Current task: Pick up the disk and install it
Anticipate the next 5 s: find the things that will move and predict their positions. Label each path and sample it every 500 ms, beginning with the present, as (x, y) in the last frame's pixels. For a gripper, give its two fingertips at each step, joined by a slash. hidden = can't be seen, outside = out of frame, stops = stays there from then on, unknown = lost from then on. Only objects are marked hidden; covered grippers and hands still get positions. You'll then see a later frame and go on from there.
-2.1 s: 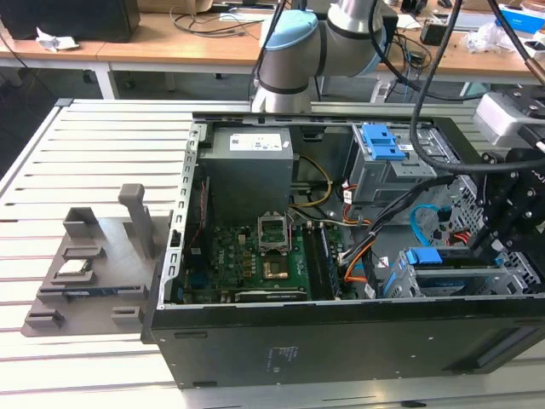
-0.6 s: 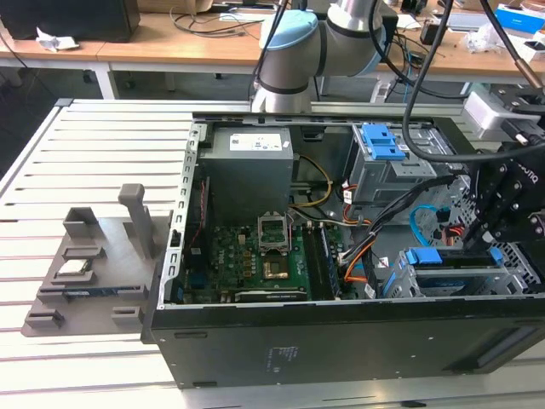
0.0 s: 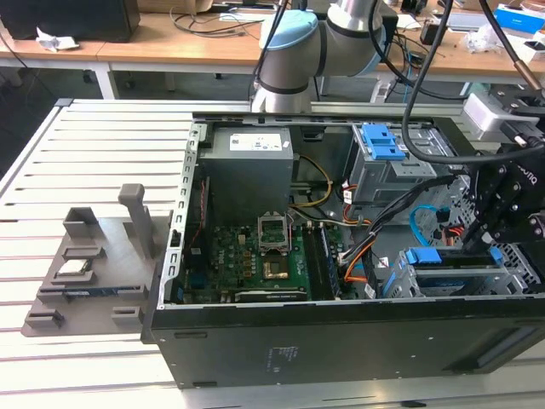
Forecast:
black two-finger gripper: (464, 247)/(468, 253) (463, 248)/(467, 254) (463, 248)/(468, 254) (465, 248)/(470, 254) (473, 233)/(478, 240) (482, 216)/(487, 223) (483, 216)/(488, 223) (482, 213)/(489, 224) (481, 209)/(492, 224) (479, 204)/(495, 226) (462, 200)/(477, 222)

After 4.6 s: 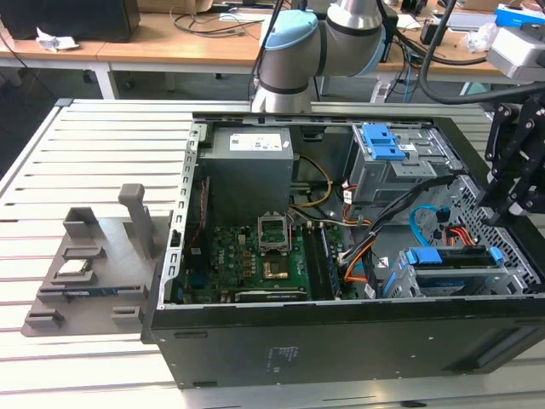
blue SATA data cable: (422, 218) (422, 218) (422, 218) (422, 218) (422, 218) (422, 219) (424, 220) (425, 222) (427, 223) (432, 225) (434, 225)
black two-finger gripper: (479, 203)/(496, 226) (458, 200)/(472, 222) (441, 199)/(453, 220) (431, 202)/(442, 222) (427, 204)/(438, 224) (426, 208)/(436, 224) (429, 214)/(435, 223) (431, 224)/(436, 231) (434, 234)/(439, 241) (439, 242)/(445, 249) (444, 244)/(449, 251)

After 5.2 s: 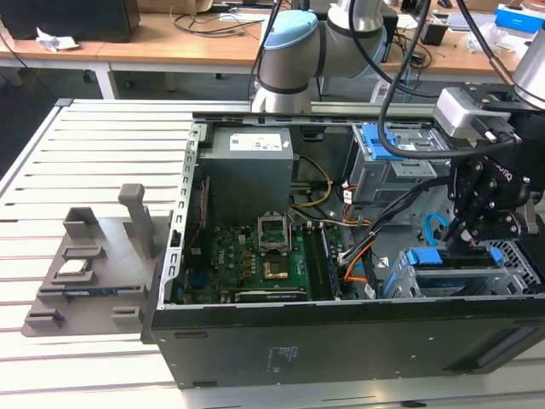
black two-finger gripper: (445, 245)/(450, 251) (447, 244)/(452, 251) (448, 244)/(453, 251) (449, 244)/(454, 251) (448, 246)/(453, 253) (446, 249)/(451, 255) (447, 249)/(452, 256) (451, 247)/(456, 255) (455, 246)/(460, 253) (458, 245)/(464, 252) (463, 242)/(469, 250)

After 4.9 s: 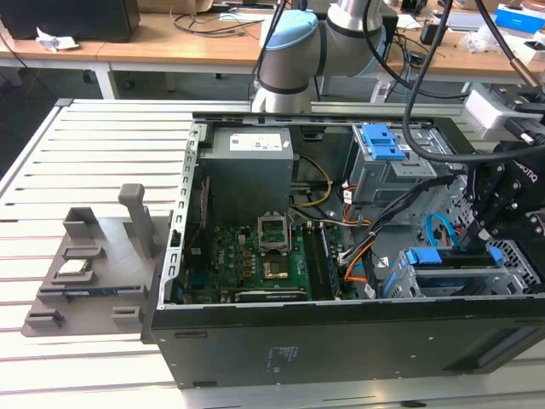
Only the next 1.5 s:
black two-finger gripper: (462, 244)/(468, 251) (467, 235)/(473, 243) (474, 226)/(480, 234) (482, 216)/(488, 224)

